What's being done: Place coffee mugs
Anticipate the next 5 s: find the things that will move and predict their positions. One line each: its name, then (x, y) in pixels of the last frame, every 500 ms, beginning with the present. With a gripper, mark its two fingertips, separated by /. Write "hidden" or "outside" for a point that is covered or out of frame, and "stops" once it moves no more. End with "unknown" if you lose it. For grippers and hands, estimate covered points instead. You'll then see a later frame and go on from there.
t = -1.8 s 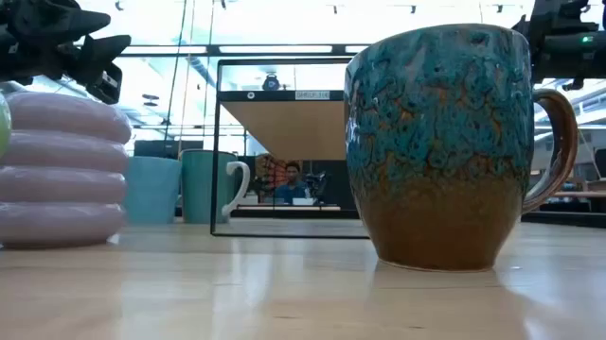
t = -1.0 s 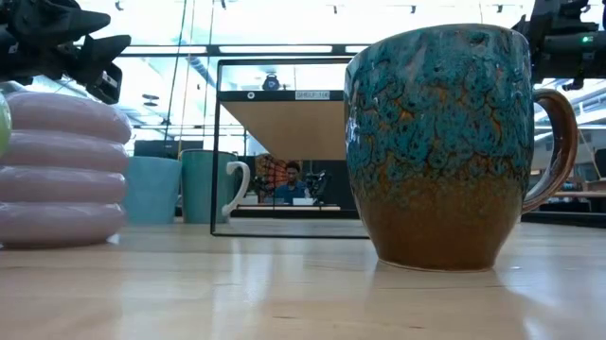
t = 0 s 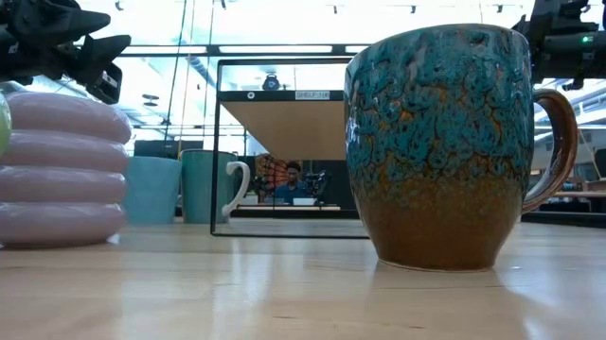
robot's left gripper: (128, 40)/(111, 24) (128, 40)/(111, 24) (139, 35)/(126, 17) (142, 27)/(131, 11) (152, 46)/(145, 31) (155, 64)/(150, 51) (155, 70)/(151, 57) stops
robot's right gripper: (462, 50)/(462, 65) (462, 50)/(462, 65) (467, 37)/(467, 52) (468, 33)/(467, 49) (452, 45)/(455, 56) (437, 86)/(443, 92) (426, 131)/(429, 129) (443, 150)/(434, 148) (440, 174)/(431, 172) (434, 180)/(432, 180) (426, 160)/(426, 160)

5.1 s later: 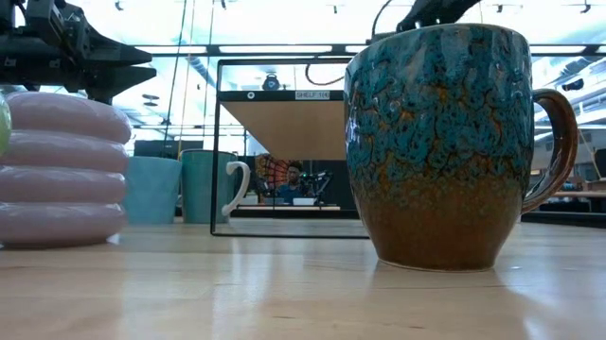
robot's left gripper: (156, 73)/(152, 61) (156, 73)/(152, 61) (157, 75)/(154, 63) (157, 72)/(154, 60) (157, 73)/(154, 61) (157, 73)/(154, 61) (157, 73)/(154, 61) (156, 73)/(153, 61) (157, 73)/(154, 61) (157, 73)/(154, 61) (151, 85)/(151, 75)
robot's right gripper: (422, 149)/(421, 149) (406, 101)/(405, 102) (370, 89)/(369, 89) (356, 103)/(356, 104) (354, 106)/(353, 106) (351, 106)/(349, 106) (344, 104)/(340, 104) (340, 103)/(336, 102) (343, 104)/(340, 104) (347, 103)/(343, 101) (352, 78)/(349, 77)

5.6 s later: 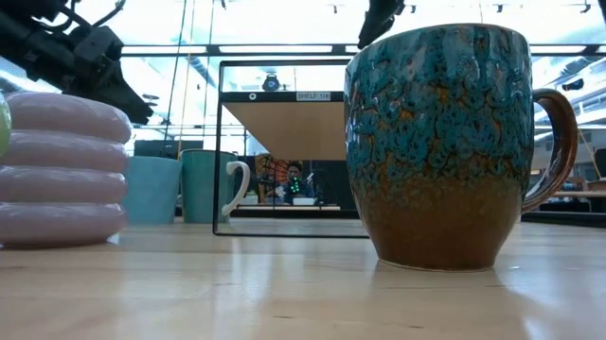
light blue mug: (147, 190) (147, 190) (147, 190) (146, 190) (139, 190) (145, 168) (162, 131) (185, 101) (237, 99) (272, 103) hidden
robot's left gripper: (149, 122)/(153, 116) (159, 116)/(163, 110) (158, 155)/(162, 152) (148, 186)/(149, 185) (139, 187)/(139, 187) (133, 175)/(133, 175) (156, 116)/(156, 116) (195, 97)/(195, 96) (250, 100)/(250, 100) (281, 103)/(281, 102) (293, 112)/(293, 112)
robot's right gripper: (362, 36)/(360, 46) (364, 48)/(363, 54) (371, 68)/(366, 71) (369, 75)/(364, 79) (367, 71)/(363, 76) (368, 73)/(363, 78) (368, 74)/(363, 78) (368, 73)/(363, 77) (376, 82)/(378, 82) (398, 85)/(399, 89) (400, 77)/(401, 82)

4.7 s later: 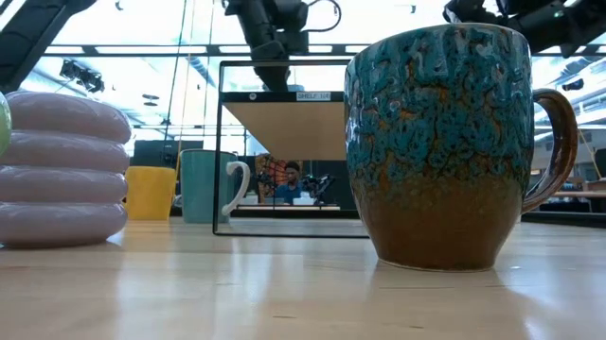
robot's left gripper: (289, 108)/(288, 108) (294, 113)/(294, 113) (295, 121)/(295, 120) (295, 120)/(295, 120) (298, 118)/(299, 119) (298, 116)/(299, 118) (298, 97)/(299, 98) (280, 50)/(279, 45) (239, 75)/(238, 68) (182, 133)/(186, 133) (158, 168)/(162, 169)

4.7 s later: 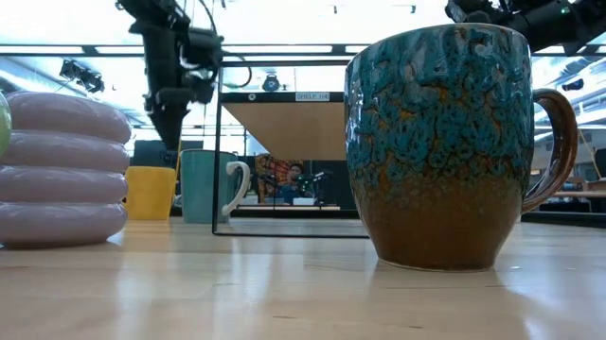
yellow mug: (148, 193) (148, 193) (150, 185) (153, 177) (188, 128) (232, 91) (269, 88) (283, 97) (284, 105) stops
robot's left gripper: (170, 151)/(174, 152) (157, 176)/(162, 176) (155, 183)/(157, 183) (159, 172)/(159, 172) (193, 110)/(193, 110) (227, 81)/(227, 80) (275, 77)/(274, 77) (284, 96)/(284, 96) (284, 98)/(282, 98) (290, 97)/(287, 97) (290, 94)/(288, 94)

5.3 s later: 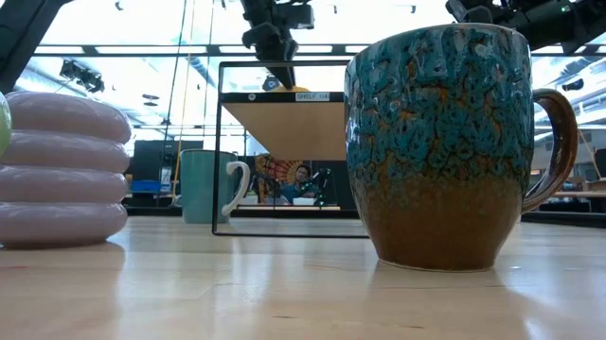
robot's left gripper: (293, 88)/(290, 88) (290, 46)/(288, 44) (285, 59)/(282, 54) (256, 57)/(255, 54) (230, 78)/(230, 74) (199, 149)/(200, 151) (207, 153)/(208, 155) (219, 145)/(220, 146) (208, 155)/(207, 158) (207, 152)/(205, 154) (213, 170)/(210, 172)

